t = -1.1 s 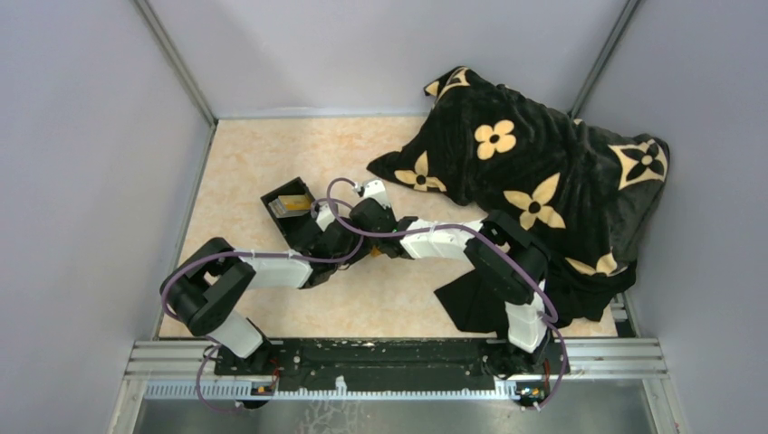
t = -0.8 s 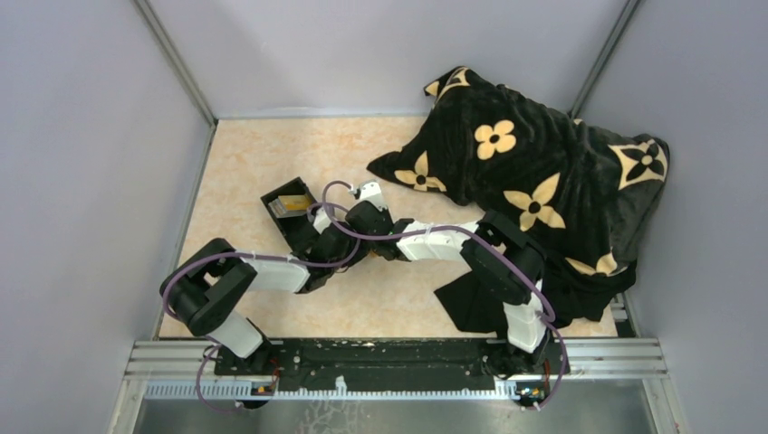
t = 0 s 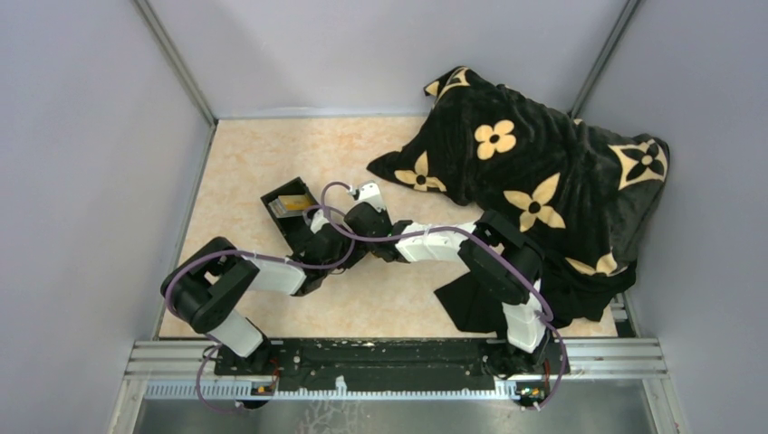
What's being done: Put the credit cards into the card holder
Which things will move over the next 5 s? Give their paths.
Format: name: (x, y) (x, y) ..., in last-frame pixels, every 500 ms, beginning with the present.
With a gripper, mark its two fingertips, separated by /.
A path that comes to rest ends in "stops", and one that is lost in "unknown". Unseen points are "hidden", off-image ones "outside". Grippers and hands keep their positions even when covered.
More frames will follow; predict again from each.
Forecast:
orange card holder: hidden hidden (376, 240) (376, 240) (377, 240) (379, 239) (379, 239) (379, 239) (380, 239) (387, 247) (397, 256)
robot's left gripper: (369, 251)/(371, 249) (369, 251)/(371, 249) (369, 251)/(371, 249) (371, 252)/(373, 251) (372, 252)/(374, 251) (373, 252)/(374, 251) (373, 252)/(375, 251) (374, 251)/(375, 250) (373, 250)/(374, 249) (365, 257)/(369, 254) (346, 253)/(358, 246)
robot's right gripper: (377, 229)/(377, 229) (376, 230)/(376, 229) (376, 230)/(376, 230) (379, 231)/(379, 231) (380, 232)/(381, 232) (381, 233)/(382, 233) (380, 233)/(381, 233) (381, 234)/(381, 234) (373, 235)/(379, 237) (375, 245)/(384, 246) (387, 250)/(397, 249)

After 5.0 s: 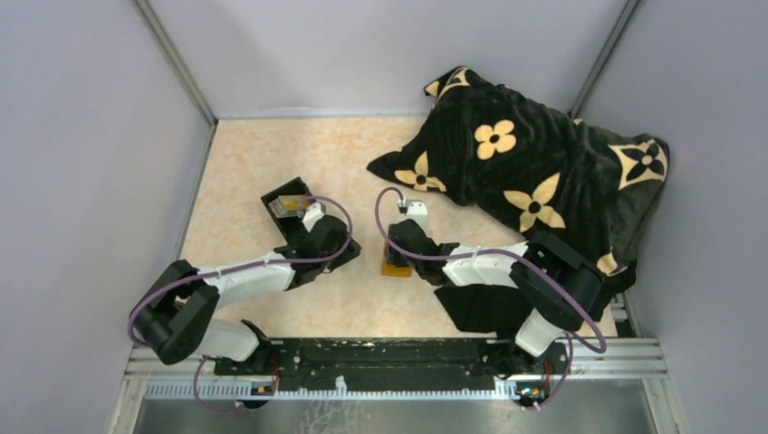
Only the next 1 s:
robot's left gripper: (345, 253)/(358, 246) (343, 241)/(360, 235) (339, 234)/(367, 230)
robot's right gripper: (388, 250)/(397, 249) (392, 222)/(402, 220) (423, 229)/(455, 227)

